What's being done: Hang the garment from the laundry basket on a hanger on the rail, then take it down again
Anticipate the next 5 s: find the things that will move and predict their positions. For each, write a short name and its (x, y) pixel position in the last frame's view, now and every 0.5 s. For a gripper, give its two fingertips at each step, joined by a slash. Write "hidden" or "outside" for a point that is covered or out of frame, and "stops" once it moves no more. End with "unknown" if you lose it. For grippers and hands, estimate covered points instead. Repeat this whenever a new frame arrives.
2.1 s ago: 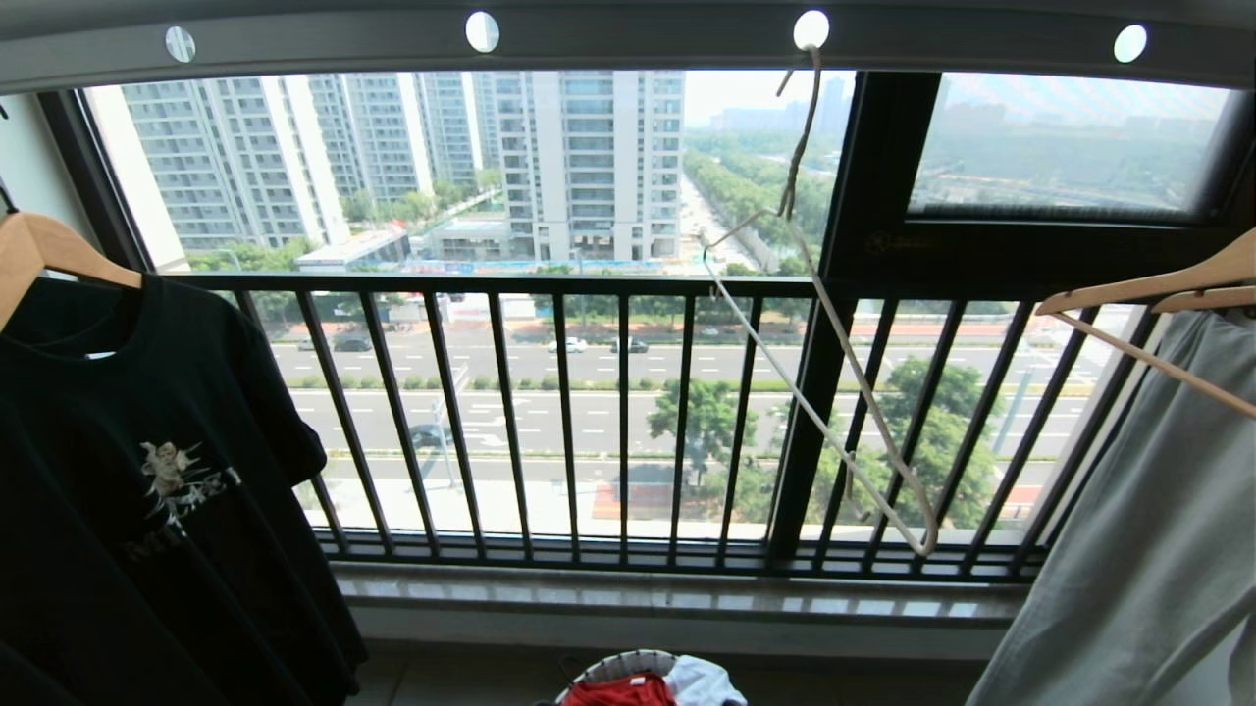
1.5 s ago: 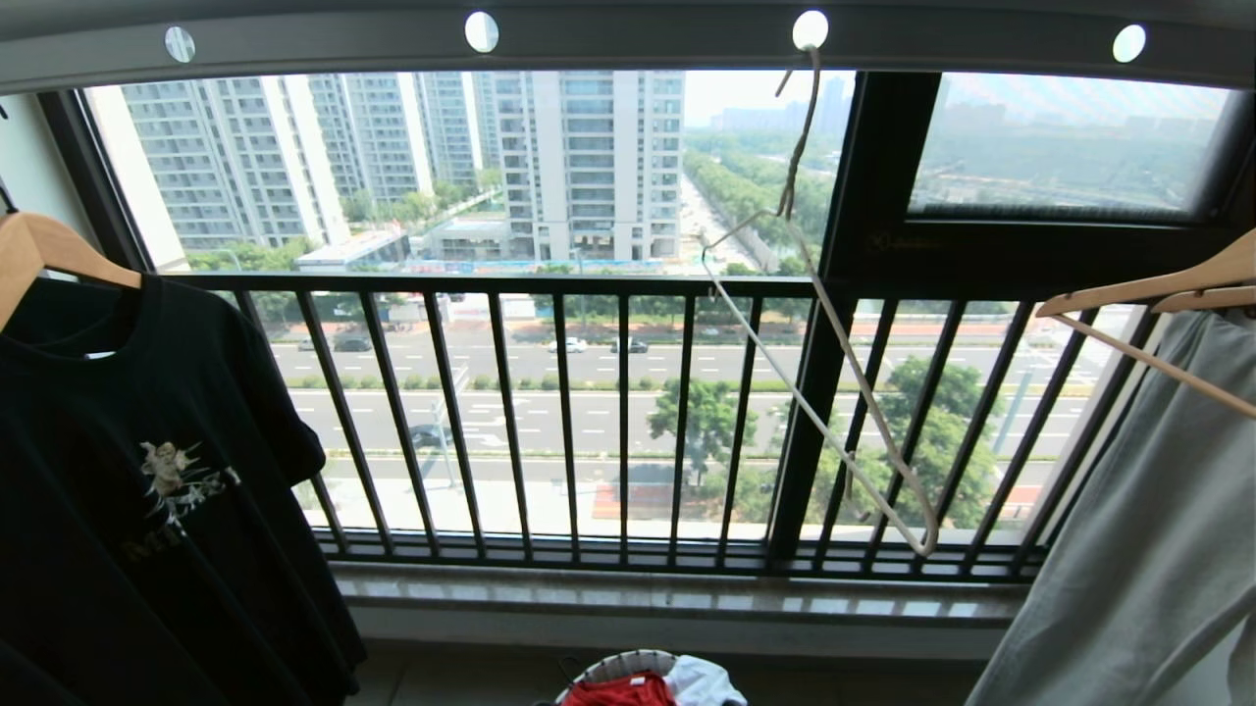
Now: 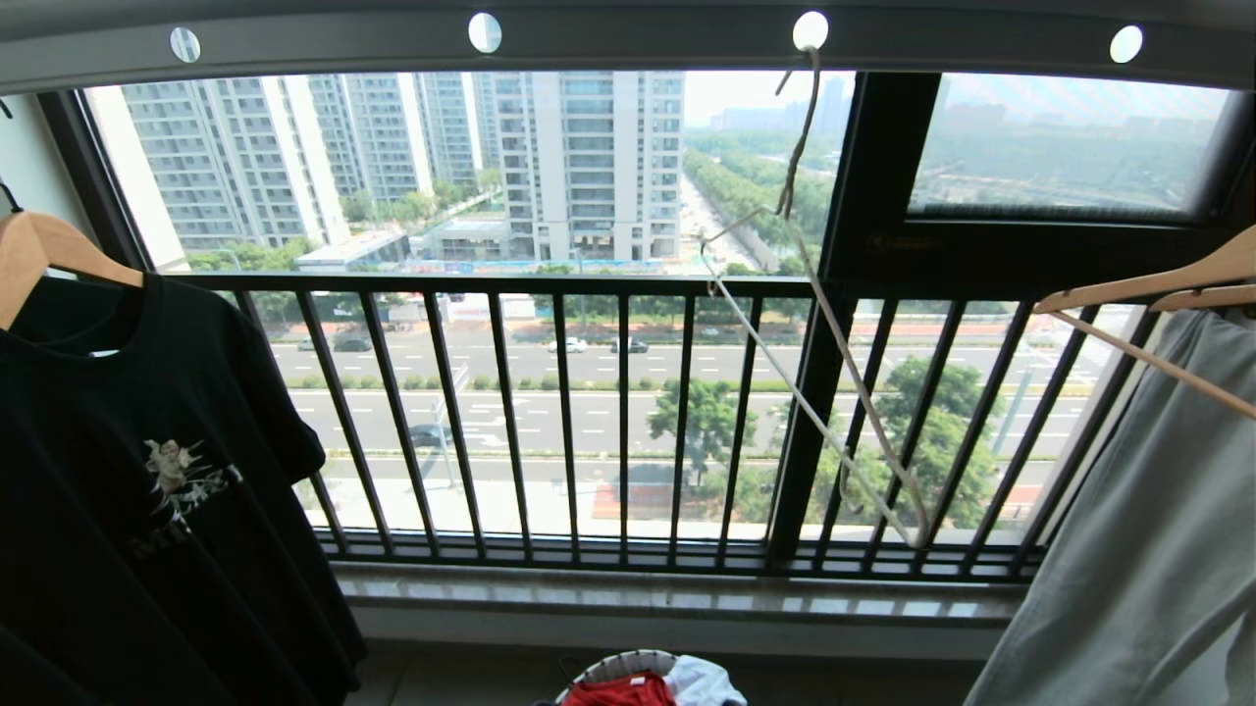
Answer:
white wire hanger: (813, 314) (816, 314) (816, 314) (816, 314) (816, 314) (816, 313) (804, 306) (819, 297) (853, 278) (861, 279) (882, 283)
robot's right gripper: outside outside (1147, 288)/(1148, 289) (920, 286)/(974, 287) (790, 277)/(885, 269) (740, 316)/(850, 294) (743, 344)/(857, 318) (796, 327)/(837, 317) (825, 316)/(831, 314) (823, 310)/(830, 309) (826, 294)/(833, 292)

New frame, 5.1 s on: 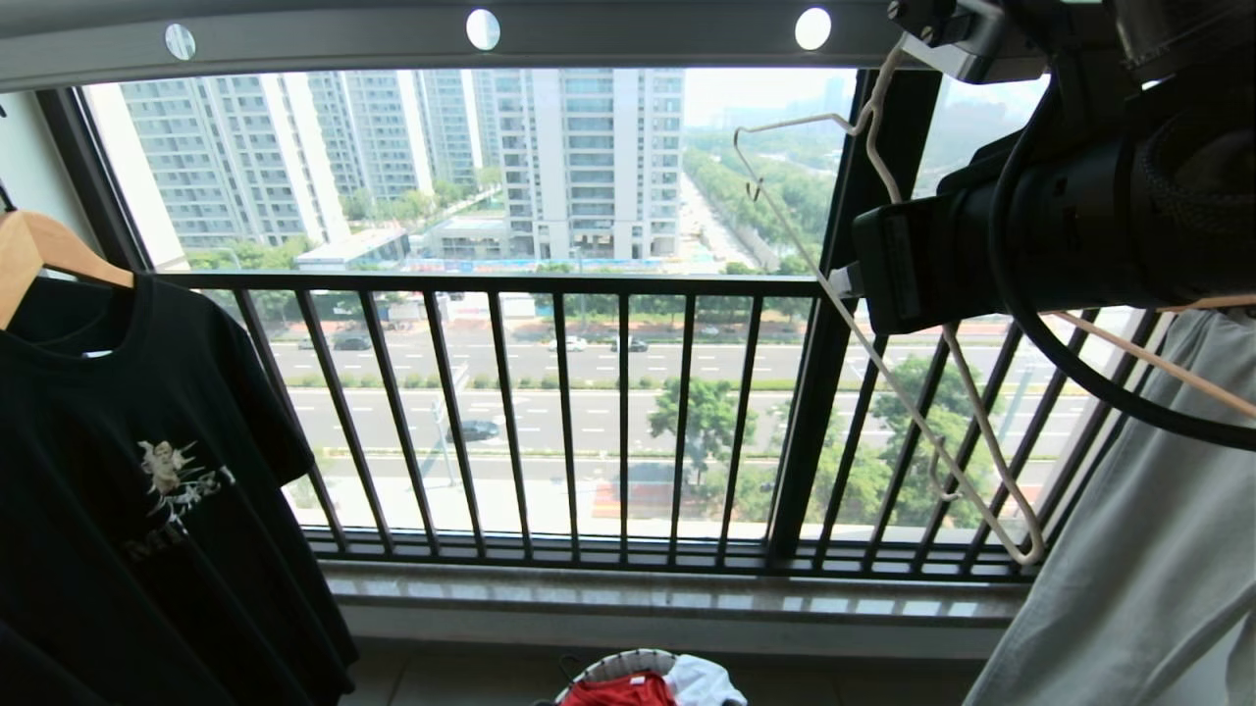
white wire hanger: (887, 284) (1058, 340) (1118, 426) (1145, 471) (1161, 472) (1173, 468) (1173, 472) stops
red T-shirt: (620, 698) (620, 698) (620, 698) (620, 696) (621, 692) (623, 687) (625, 677) (626, 663) (628, 644) (628, 625) (628, 622)
robot's right gripper: (842, 291)/(849, 290) (1014, 399)/(1021, 396) (1138, 513)/(1145, 511) (1129, 533)/(1136, 531) (1135, 533)/(1142, 531) (1135, 516)/(1142, 516) (1138, 532)/(1145, 531) (1154, 540)/(1161, 540) stops

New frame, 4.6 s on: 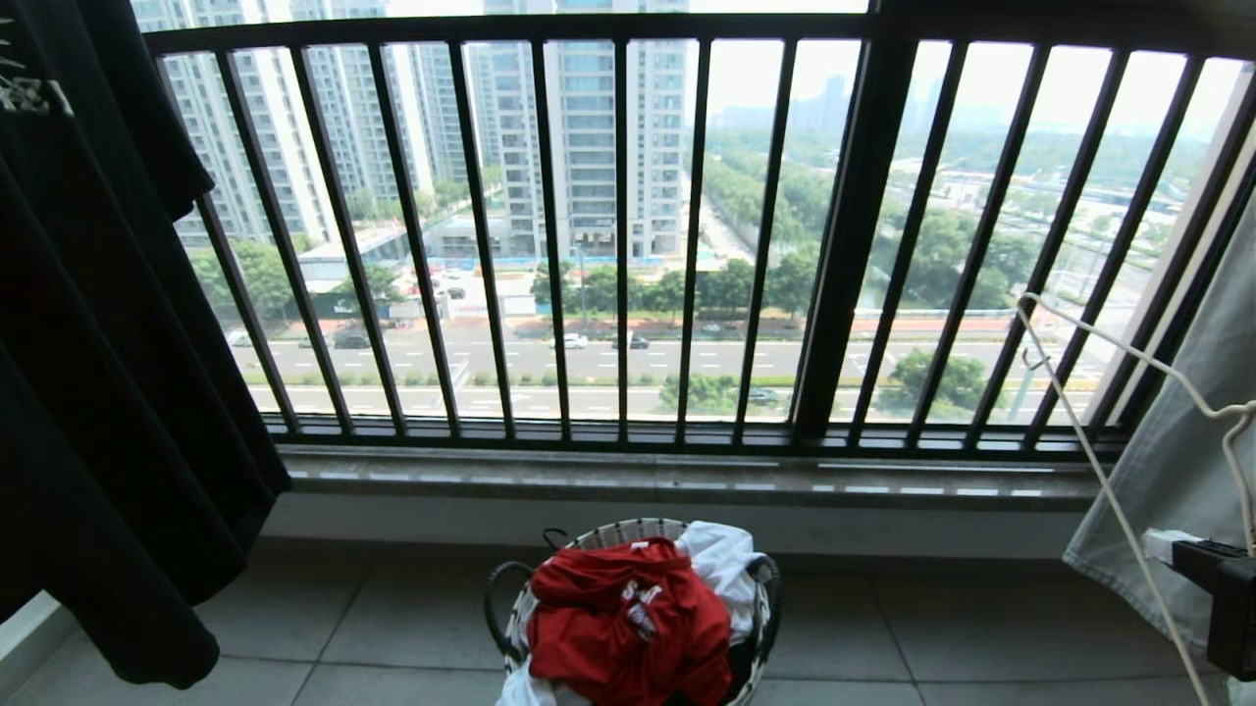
white wire hanger: (1174, 482) (1176, 481) (1177, 481) (1175, 489) (1172, 491) (1170, 494) (1170, 490) (1171, 492) (1171, 501) (1170, 509) (1170, 513)
robot's left gripper: outside outside outside outside outside outside (188, 491)/(192, 493) (487, 468)/(490, 469) (577, 531)/(580, 532) (580, 560)/(583, 561) (580, 562)/(583, 563)
robot's right gripper: (1150, 546)/(1158, 545) (1155, 545)/(1162, 545) (1157, 545)/(1165, 545) (1154, 557)/(1161, 556) (1148, 562)/(1156, 562) (1150, 562)/(1157, 562) (1149, 557)/(1156, 557) (1148, 561)/(1155, 560) (1147, 572)/(1154, 571) (1150, 579)/(1157, 578) (1150, 583)/(1157, 583)

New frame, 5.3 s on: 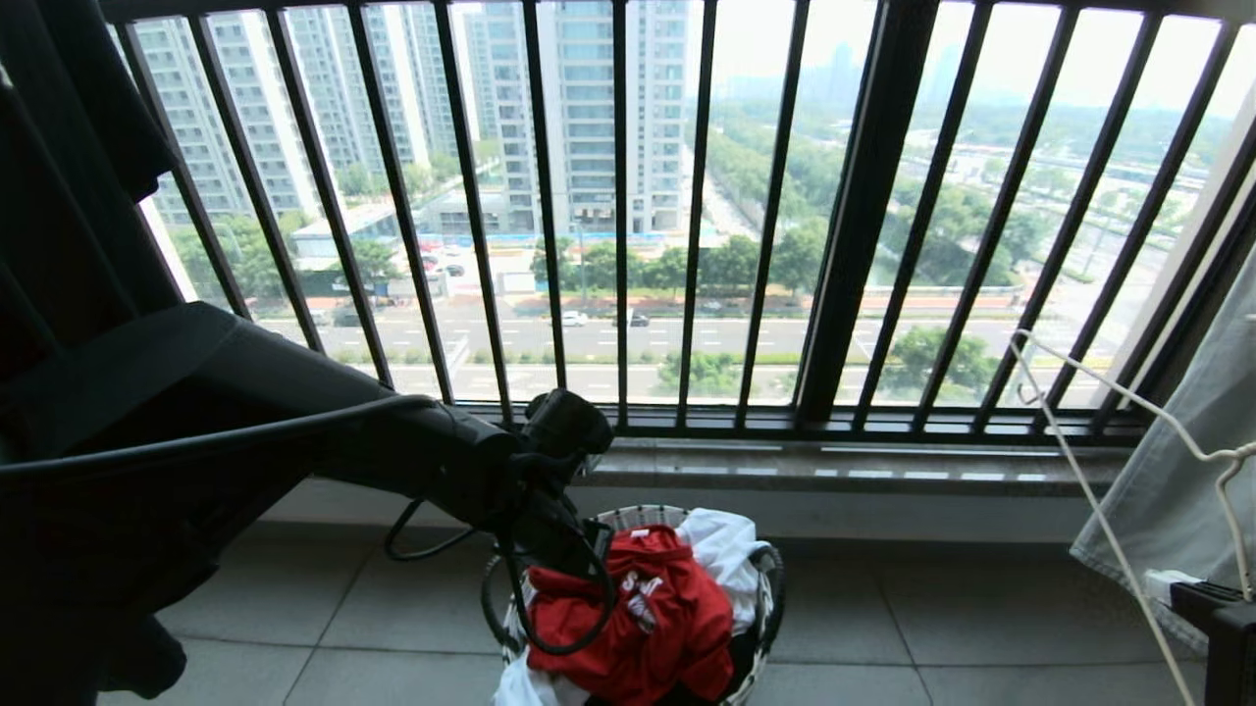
red T-shirt: (628, 612) (628, 597) (628, 580) (628, 567) (629, 556) (630, 548) (630, 545) (630, 545) (630, 547) (633, 551) (636, 556)
robot's left gripper: (579, 557)/(582, 558) (575, 547)/(578, 548) (565, 540)/(568, 541) (558, 524)/(562, 525) (560, 516)/(563, 517) (560, 509)/(563, 510) (585, 471)/(604, 475) (564, 463)/(626, 473) (562, 482)/(613, 490) (588, 558)/(591, 559) (578, 644)/(581, 645)

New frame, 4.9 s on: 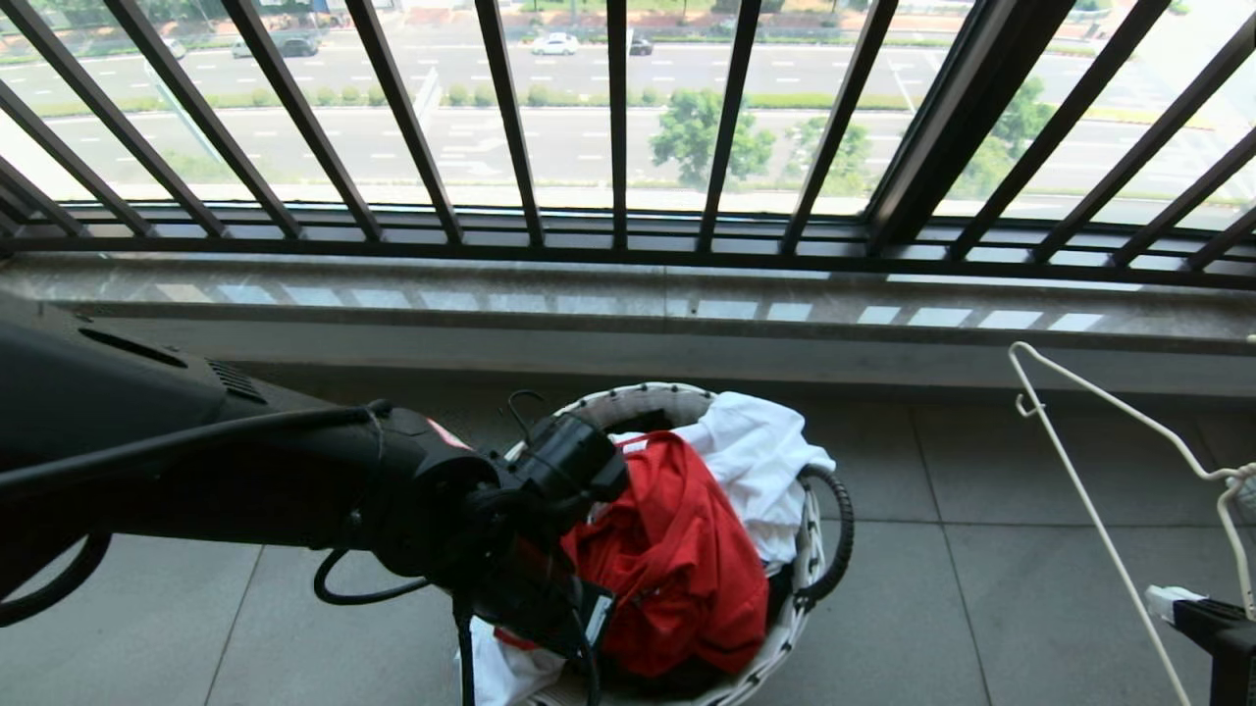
red T-shirt: (636, 555) (634, 564) (634, 567) (634, 563) (632, 561) (631, 562) (623, 554) (611, 538) (598, 522) (600, 538) (607, 566)
robot's left gripper: (578, 631)/(581, 633) (561, 693)/(565, 696) (531, 699)/outside (493, 596)/(581, 641) (516, 565)/(612, 603) (529, 546)/(588, 568) (549, 534)/(553, 535) (553, 457)/(557, 458) (512, 406)/(517, 407) (497, 464)/(502, 466) (549, 610)/(552, 611)

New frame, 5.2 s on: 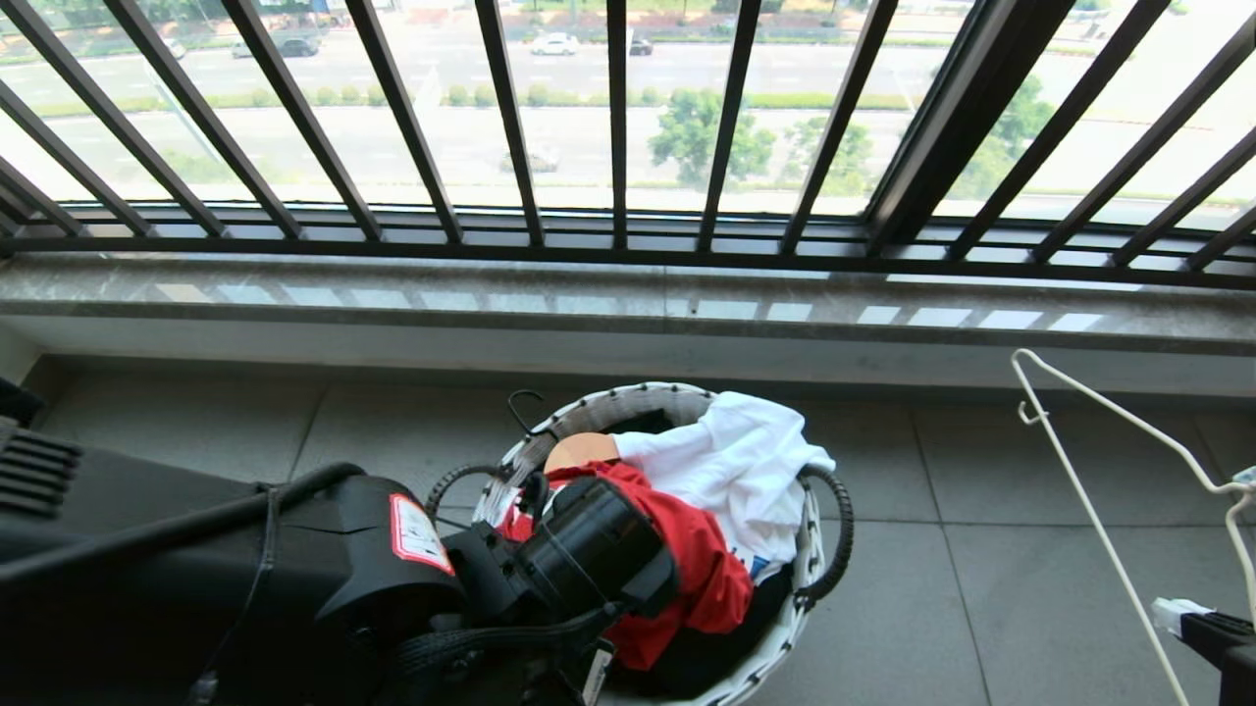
red T-shirt: (610, 577) (610, 577) (610, 578) (612, 577) (618, 567) (619, 537) (624, 555) stops
robot's left gripper: (554, 643)/(558, 644) (530, 648)/(587, 682) (483, 604)/(577, 642) (517, 583)/(592, 603) (583, 541)/(588, 542) (626, 458)/(631, 459) (644, 536)/(649, 539) (616, 524)/(671, 549) (537, 560)/(607, 587) (528, 628)/(542, 630) (497, 591)/(573, 593)

